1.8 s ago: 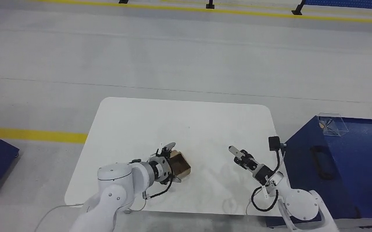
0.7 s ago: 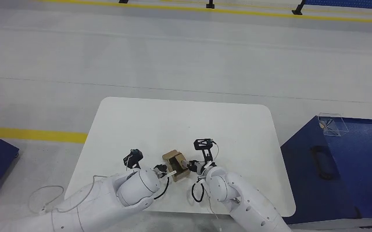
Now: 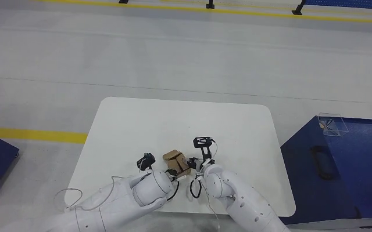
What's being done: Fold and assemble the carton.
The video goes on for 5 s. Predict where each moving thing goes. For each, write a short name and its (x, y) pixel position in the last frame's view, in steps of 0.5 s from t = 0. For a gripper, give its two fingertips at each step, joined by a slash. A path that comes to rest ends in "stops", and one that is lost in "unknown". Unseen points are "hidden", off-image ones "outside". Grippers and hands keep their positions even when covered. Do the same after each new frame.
brown cardboard carton: (177, 164) (178, 165) (178, 165) (181, 158) (183, 155) (183, 155) (183, 155) (184, 155) (186, 154) (188, 153) (193, 155)
robot's left gripper: (154, 187)/(180, 168) (154, 170)/(172, 141) (151, 170)/(161, 138) (151, 170)/(161, 138) (151, 170)/(161, 138) (161, 162)/(158, 130) (174, 162)/(157, 138) (173, 162)/(158, 139) (165, 148)/(149, 130) (176, 147)/(163, 128) (174, 147)/(164, 125)
robot's right gripper: (182, 158)/(210, 156) (181, 156)/(208, 150) (173, 180)/(201, 164) (183, 167)/(212, 158) (198, 155)/(228, 152) (199, 147)/(228, 147) (190, 147)/(221, 145) (186, 150)/(216, 147) (185, 153)/(214, 148) (189, 151)/(218, 147) (213, 149)/(245, 147)

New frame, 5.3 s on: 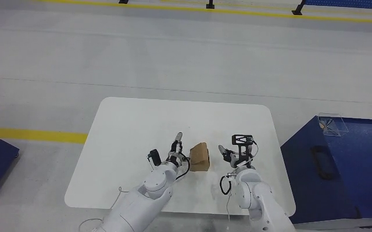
brown cardboard carton: (199, 157) (203, 159) (204, 159) (205, 159) (207, 159) (206, 160) (206, 161) (205, 161) (203, 161) (200, 161) (200, 162)
robot's left gripper: (185, 156)/(180, 132) (188, 161)/(186, 137) (190, 163)/(199, 144) (193, 164)/(201, 151) (194, 164)/(202, 152) (195, 164)/(202, 153) (194, 166)/(202, 155) (195, 165)/(202, 155) (190, 158)/(202, 145) (187, 152)/(211, 164) (185, 155)/(210, 173)
robot's right gripper: (219, 146)/(250, 147) (216, 146)/(248, 147) (209, 149)/(239, 148) (219, 145)/(249, 147) (213, 148)/(242, 149) (211, 150)/(239, 150) (212, 151)/(240, 151) (210, 153)/(239, 153) (217, 147)/(245, 150) (204, 146)/(230, 145) (206, 140)/(231, 140)

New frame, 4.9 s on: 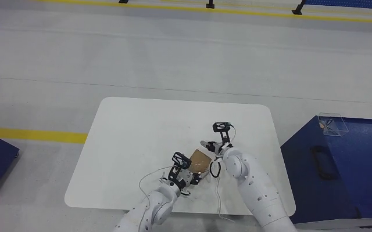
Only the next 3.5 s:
brown cardboard carton: (199, 162) (202, 162) (206, 159) (201, 161) (196, 163) (192, 165) stops
robot's left gripper: (184, 155)/(209, 173) (191, 157)/(209, 170) (196, 157)/(207, 159) (184, 165)/(192, 154) (182, 153)/(204, 160) (197, 161)/(197, 161) (195, 161)/(195, 161) (193, 155)/(193, 155)
robot's right gripper: (201, 142)/(226, 141) (214, 139)/(239, 143) (223, 135)/(247, 144) stops

